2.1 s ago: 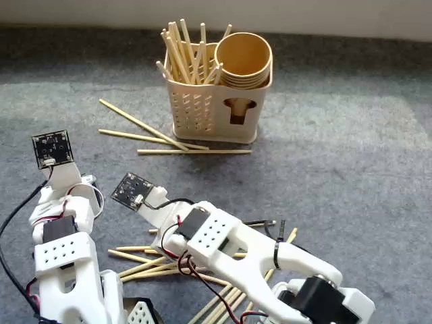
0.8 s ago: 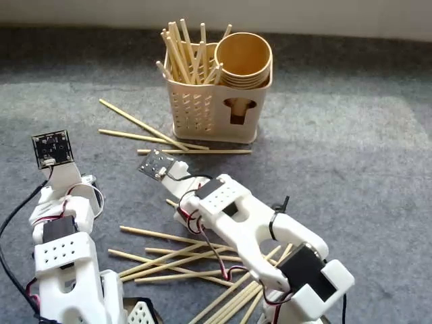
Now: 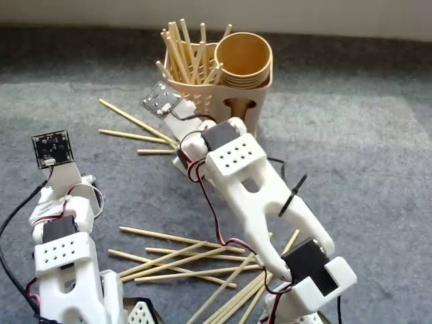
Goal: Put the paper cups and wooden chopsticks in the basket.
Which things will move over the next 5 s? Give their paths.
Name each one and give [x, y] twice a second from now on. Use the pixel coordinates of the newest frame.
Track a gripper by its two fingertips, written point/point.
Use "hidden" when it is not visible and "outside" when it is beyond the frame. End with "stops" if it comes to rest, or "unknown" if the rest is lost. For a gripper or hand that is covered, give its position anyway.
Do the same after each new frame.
wooden chopstick: [205, 177] [194, 141] [184, 97] [177, 53] [176, 34] [178, 36] [180, 39] [182, 49] [184, 58] [186, 69] [187, 73]
right gripper: [201, 179]/[207, 174] [189, 139]/[194, 135] [170, 82]/[176, 78] [151, 17]/[159, 15] [154, 0]/[161, 0] [161, 0]/[169, 0] [168, 3]/[176, 3] [171, 17]/[179, 16] [174, 31]/[182, 29] [181, 55]/[194, 50] [185, 73]/[202, 68]

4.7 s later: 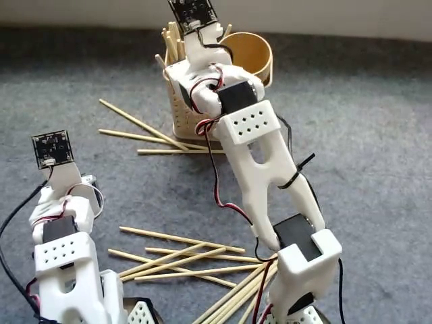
left gripper: [76, 190]/[86, 188] [76, 190]/[86, 188] [76, 190]/[86, 188] [76, 190]/[86, 188] [76, 190]/[86, 188] [76, 190]/[86, 188] [77, 186]/[88, 184] [103, 181]/[115, 183] [136, 204]/[150, 213] [151, 227]/[165, 240] [157, 240]/[169, 255]
right gripper: [185, 66]/[201, 61] [185, 78]/[202, 72] [202, 104]/[220, 98] [237, 151]/[254, 146] [266, 187]/[282, 184] [275, 198]/[290, 197] [275, 198]/[289, 196] [275, 198]/[288, 197] [277, 200]/[291, 199] [280, 200]/[294, 199] [283, 200]/[296, 200]

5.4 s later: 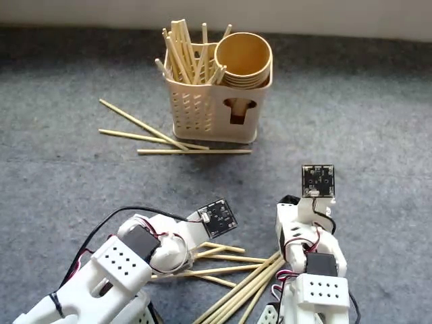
wooden chopstick: [182, 239] [182, 239] [182, 239] [182, 239] [178, 238] [173, 236] hidden hidden hidden hidden hidden
wooden chopstick: [151, 264] hidden [150, 263] [150, 264] [150, 265] hidden [159, 238] hidden hidden hidden hidden
wooden chopstick: [165, 267] hidden [161, 261] [161, 261] [168, 252] [183, 236] [186, 232] stops
left gripper: [162, 250]/[173, 267] [163, 251]/[169, 261] [166, 240]/[176, 254] [168, 238]/[179, 255] [171, 237]/[181, 252] [177, 234]/[182, 242] [179, 220]/[184, 227] [180, 198]/[186, 205] [182, 173]/[188, 179] [186, 138]/[192, 142] [191, 106]/[197, 110]

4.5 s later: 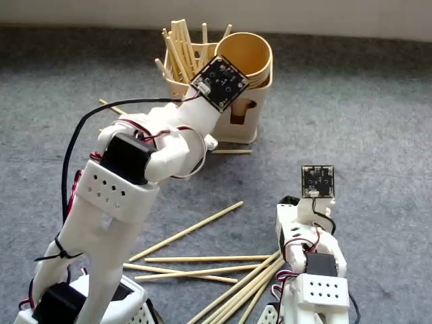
wooden chopstick: hidden hidden hidden [176, 64] hidden hidden [181, 69] [183, 71] stops
left gripper: [186, 138]/[192, 142] [191, 106]/[197, 110] [187, 66]/[193, 69] [182, 22]/[189, 23] [186, 6]/[194, 6] [185, 19]/[193, 20] [184, 33]/[192, 34] [176, 43]/[189, 45] [173, 60]/[191, 65] [194, 110]/[213, 121] [203, 144]/[222, 160]
right gripper: [285, 200]/[298, 200] [285, 200]/[298, 200] [285, 200]/[298, 200] [285, 200]/[298, 200] [285, 200]/[298, 200] [285, 200]/[298, 200] [285, 200]/[298, 200] [287, 200]/[299, 200] [290, 200]/[302, 201] [297, 200]/[310, 203] [301, 201]/[313, 203]

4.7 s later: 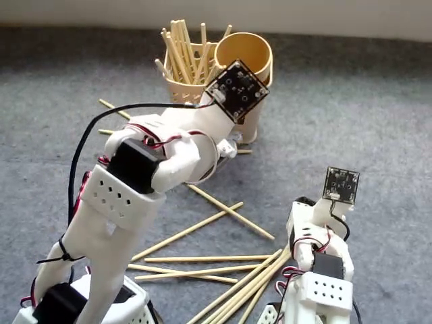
wooden chopstick: [222, 205] [222, 205] [222, 205] [222, 205] [220, 206] [218, 207] [212, 210] [210, 200] [203, 169] [210, 132] [212, 80]
wooden chopstick: [186, 232] [186, 232] [186, 232] [186, 231] [187, 229] [187, 227] [192, 221] [188, 224] [181, 227] stops
left gripper: [203, 130]/[221, 144] [204, 154]/[222, 170] [205, 178]/[223, 196] [206, 198]/[223, 218] [207, 202]/[220, 219] [207, 206]/[217, 221] [208, 209]/[213, 217] [207, 198]/[212, 205] [203, 163]/[208, 169] [207, 128]/[212, 132] [211, 71]/[218, 73]

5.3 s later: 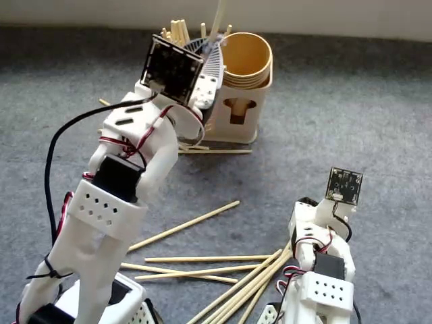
wooden chopstick: [204, 59] [189, 48] [181, 45] [183, 59] [186, 72] [188, 74] stops
left gripper: [209, 37]/[217, 39] [188, 19]/[195, 20] [175, 12]/[183, 13] [176, 28]/[186, 30] [173, 45]/[189, 48] [162, 55]/[183, 59] [163, 81]/[186, 87] [183, 127]/[205, 137] [191, 173]/[210, 188] [195, 191]/[213, 208] [198, 202]/[215, 220]

